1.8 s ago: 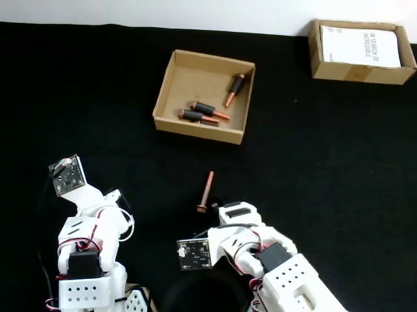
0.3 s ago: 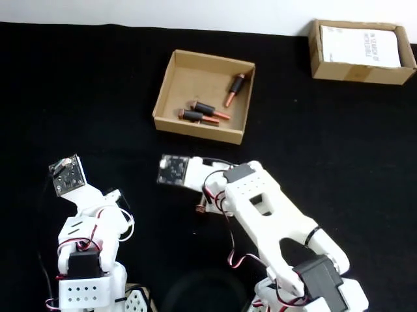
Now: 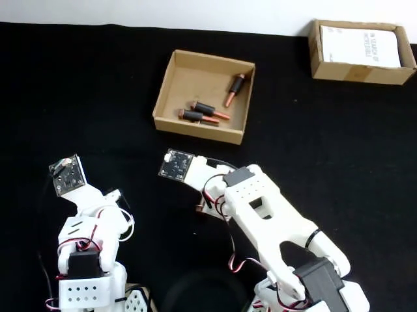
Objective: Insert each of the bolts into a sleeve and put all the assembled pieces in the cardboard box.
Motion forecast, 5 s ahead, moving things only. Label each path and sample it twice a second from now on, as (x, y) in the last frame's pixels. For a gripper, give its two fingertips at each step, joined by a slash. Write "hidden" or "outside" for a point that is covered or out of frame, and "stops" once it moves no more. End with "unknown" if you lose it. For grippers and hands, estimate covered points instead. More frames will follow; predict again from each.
copper flanged bolt: (205, 193) (205, 193) (205, 193) (205, 193) (205, 193) (205, 193) (205, 193) (217, 192) (236, 189) (255, 178) (266, 167)
black cylindrical sleeve: hidden hidden hidden (238, 130) (269, 158) (318, 183) (349, 190) (358, 195) (359, 200) stops
left gripper: (117, 197)/(124, 194) (117, 197)/(124, 194) (117, 197)/(124, 194) (117, 197)/(124, 194) (115, 201)/(123, 200) (112, 200)/(121, 200) (133, 192)/(146, 197) (173, 189)/(187, 195) (216, 190)/(227, 191) (252, 182)/(259, 178) (265, 167)/(267, 169)
right gripper: (213, 212)/(223, 192) (215, 220)/(221, 201) (214, 215)/(219, 205) (227, 157)/(237, 149) (262, 158)/(277, 156) (310, 178)/(326, 182) (342, 183)/(356, 190) (351, 188)/(365, 196) (352, 193)/(366, 202) (352, 196)/(367, 205) (352, 196)/(367, 205)

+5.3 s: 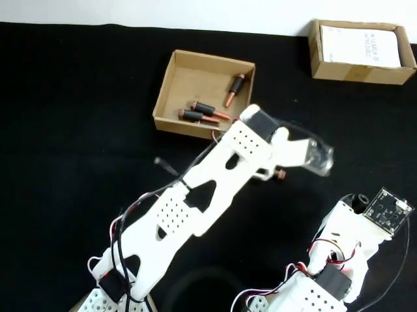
copper flanged bolt: (263, 170) (264, 170) (264, 171) hidden hidden (259, 79) (270, 90) (253, 132) (278, 123) (285, 123) (281, 129)
black cylindrical sleeve: (360, 203) (360, 203) (360, 203) (360, 203) (324, 179) (282, 164) (276, 160) (268, 169) stops
left gripper: (263, 163)/(259, 179) (265, 166)/(262, 177) (266, 168)/(263, 175) (271, 158)/(271, 165) (268, 119)/(274, 126) (258, 82)/(267, 88) (266, 81)/(278, 86) (249, 126)/(261, 132) (274, 118)/(286, 123) (282, 117)/(293, 123) (278, 124)/(289, 129)
right gripper: (352, 196)/(367, 205) (352, 196)/(367, 205) (352, 196)/(367, 205) (353, 196)/(367, 205) (316, 173)/(332, 178) (273, 161)/(291, 162) (266, 157)/(285, 157) (258, 166)/(278, 166) stops

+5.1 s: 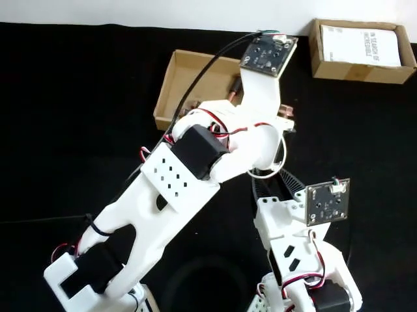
copper flanged bolt: (280, 131) (278, 148) (272, 165) (268, 156) (281, 106) (227, 103) hidden hidden hidden (213, 100) (212, 102)
black cylindrical sleeve: (268, 168) hidden hidden (268, 153) (282, 102) (226, 99) hidden hidden hidden (210, 97) (208, 98)
left gripper: (277, 125)/(288, 131) (271, 142)/(287, 151) (259, 157)/(284, 172) (194, 168)/(232, 186) (81, 174)/(111, 178) (85, 178)/(108, 181) (83, 182)/(106, 181) (84, 185)/(103, 181) (85, 185)/(105, 181) (89, 188)/(107, 185) (100, 208)/(111, 206)
right gripper: (257, 166)/(277, 166) (261, 167)/(281, 166) (261, 168)/(281, 167) (258, 151)/(279, 148) (271, 97)/(293, 98) (220, 103)/(233, 97) (208, 105)/(215, 94) (204, 107)/(210, 95) (206, 103)/(216, 87) (222, 98)/(238, 87) (237, 156)/(250, 150)

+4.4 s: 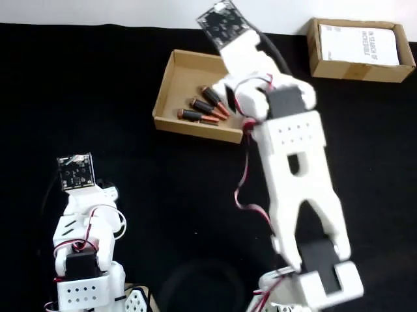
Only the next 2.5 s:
left gripper: (87, 185)/(106, 181) (98, 204)/(110, 202) (106, 219)/(113, 218) stops
right gripper: (219, 86)/(235, 74) (234, 145)/(247, 138) (247, 196)/(257, 193) (250, 218)/(258, 216) (251, 228)/(259, 226) (251, 228)/(259, 226)

